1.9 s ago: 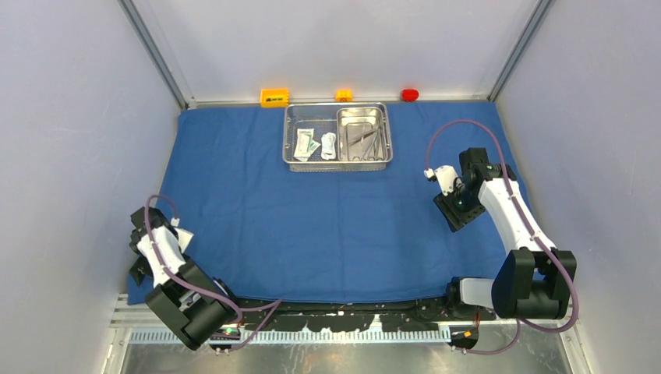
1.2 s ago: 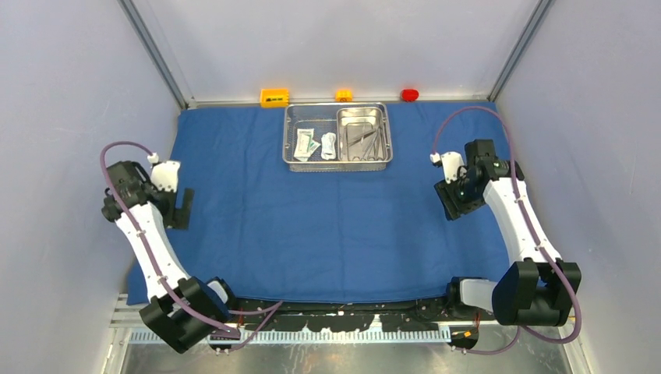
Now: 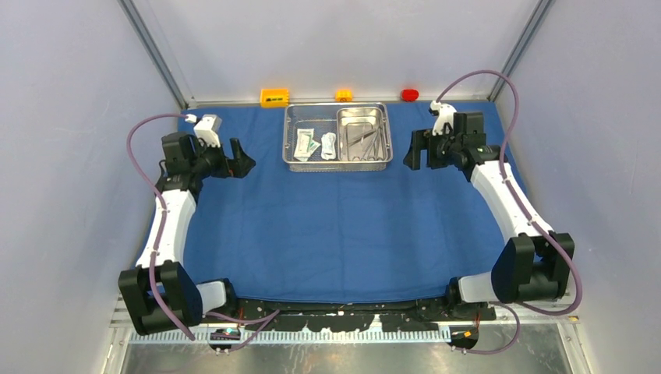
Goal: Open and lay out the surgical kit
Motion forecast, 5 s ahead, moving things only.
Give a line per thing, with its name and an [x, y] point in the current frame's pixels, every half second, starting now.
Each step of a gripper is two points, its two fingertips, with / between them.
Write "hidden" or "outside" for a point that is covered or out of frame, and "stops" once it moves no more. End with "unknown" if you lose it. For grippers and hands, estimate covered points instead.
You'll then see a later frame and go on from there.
wire mesh metal basket: [338, 136] [338, 136] [338, 136] [338, 136] [340, 136] [363, 136] [395, 137] [402, 138] [403, 137] stops
small steel tray with instruments: [362, 134] [362, 134] [362, 134] [362, 134] [365, 134] [389, 135] [419, 137] [424, 137] [426, 135] stops
long white sealed pouch: [304, 144] [304, 144] [304, 144] [304, 144] [306, 143] [330, 141] [359, 140] [364, 144] [365, 142] stops
small green-striped packet: [308, 150] [308, 150] [308, 150] [308, 150] [310, 150] [333, 147] [363, 147] [369, 151] [371, 150] stops
folded white gauze: [328, 146] [328, 146] [328, 146] [328, 146] [330, 146] [353, 145] [384, 145] [390, 148] [391, 146] stops
robot's left gripper: [230, 159]/[255, 162] [235, 154]/[259, 156] [253, 154]/[275, 156] [259, 152]/[281, 155] stops
robot's right gripper: [405, 161]/[428, 158] [388, 151]/[410, 145] [383, 136]/[399, 132] [383, 129]/[397, 127] [385, 135]/[391, 135] [412, 138]/[416, 139] [444, 142]/[449, 142] [448, 139]/[453, 138] [449, 138]/[454, 138] [450, 134]/[455, 134] [450, 133]/[456, 133]

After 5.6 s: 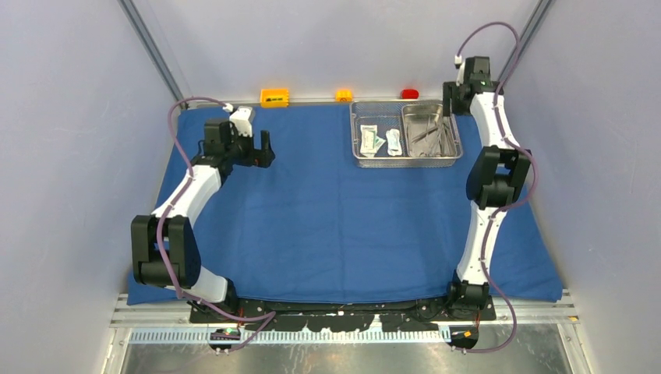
long white sealed pouch: [369, 139] [369, 139] [369, 139] [369, 139] [369, 139] [369, 138] [372, 135] [396, 131] [426, 168] [443, 210] [447, 222]
robot's left gripper: [248, 152]/[274, 156] [247, 148]/[274, 152] [249, 149]/[275, 153] [250, 149]/[276, 153] [251, 149]/[276, 153] [251, 149]/[276, 153] [252, 151]/[277, 154] [252, 151]/[277, 154] [253, 150]/[278, 155] [263, 154]/[287, 158] [266, 153]/[290, 157]
robot's right gripper: [446, 115]/[467, 114] [375, 113]/[391, 108] [369, 131]/[384, 129] [368, 136]/[379, 135] [369, 137]/[375, 136] [371, 133]/[372, 133] [373, 130]/[374, 130] [395, 122]/[396, 122] [441, 165]/[441, 165] [444, 202]/[445, 202] [450, 218]/[451, 218]

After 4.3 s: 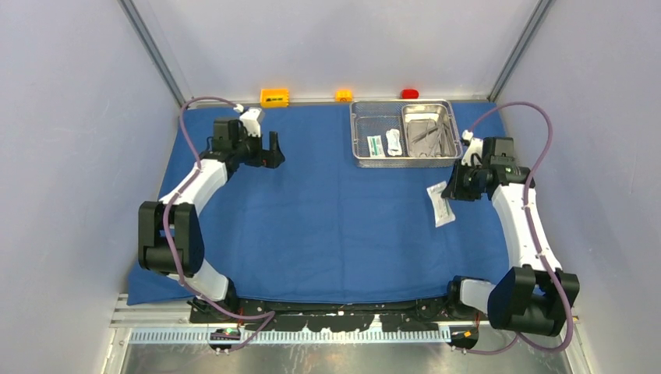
long white sealed pouch: [441, 204] [447, 223] [446, 220] [443, 221] [441, 227] stops
robot's right gripper: [444, 195]/[444, 195] [449, 216]/[450, 216] [449, 213]/[449, 213] [446, 215]/[446, 215] [444, 219]/[449, 221] [440, 207]/[449, 209] [401, 142]/[415, 141] [378, 128]/[391, 126] [371, 145]/[384, 143] [375, 145]/[378, 145] [376, 142]/[376, 142]

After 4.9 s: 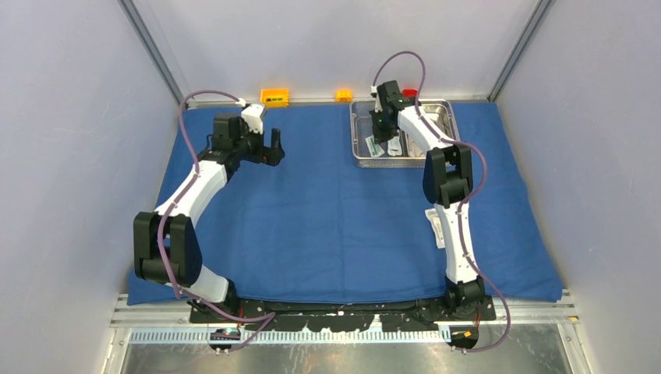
small green-striped packet: [375, 146] [384, 126] [411, 195] [413, 222] [417, 226] stops
robot's right gripper: [376, 142]/[376, 142] [388, 122]/[388, 122] [414, 189]/[414, 189] [416, 219]/[416, 219] [422, 221]/[422, 221] [422, 223]/[424, 224] [421, 211]/[433, 215] [413, 142]/[428, 146] [388, 137]/[397, 137] [391, 141]/[400, 140] [393, 144]/[396, 144]

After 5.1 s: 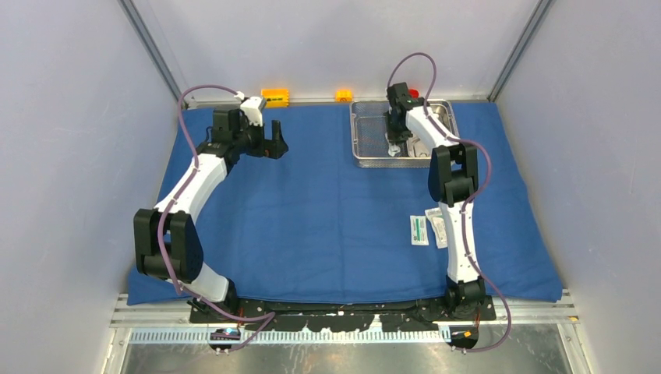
folded white gauze: [393, 143] [395, 147] [399, 154] [401, 170] [399, 201] [398, 227] stops
robot's left gripper: [263, 143]/[288, 148] [263, 143]/[288, 148] [264, 142]/[289, 146] [263, 143]/[288, 148] [265, 154]/[290, 158] [266, 154]/[290, 158] [266, 156]/[290, 160] [265, 157]/[290, 160] stops
robot's right gripper: [393, 144]/[395, 144] [392, 138]/[392, 138] [395, 129]/[395, 129] [402, 182]/[402, 182] [400, 222]/[400, 222] [399, 226]/[399, 226] [399, 227]/[402, 228] [400, 218]/[405, 218] [397, 221]/[397, 221] [398, 234]/[398, 234] [398, 237]/[398, 237]

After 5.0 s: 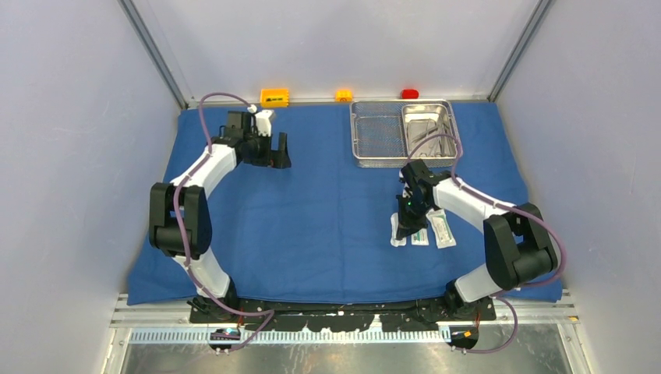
robot's left gripper: [267, 161]/[291, 164] [267, 161]/[291, 164] [267, 160]/[291, 163] [267, 161]/[291, 164] [267, 159]/[291, 162] [268, 160]/[292, 164] [263, 151]/[288, 156] [259, 142]/[285, 148] [264, 148]/[289, 151] stops
robot's right gripper: [398, 237]/[398, 237] [399, 237]/[399, 237] [402, 232]/[402, 232] [402, 228]/[402, 228] [402, 233]/[402, 233] [396, 220]/[398, 220] [398, 157]/[413, 154] [428, 118]/[441, 121] [418, 121]/[431, 125] [421, 123]/[432, 127] [420, 126]/[430, 130]

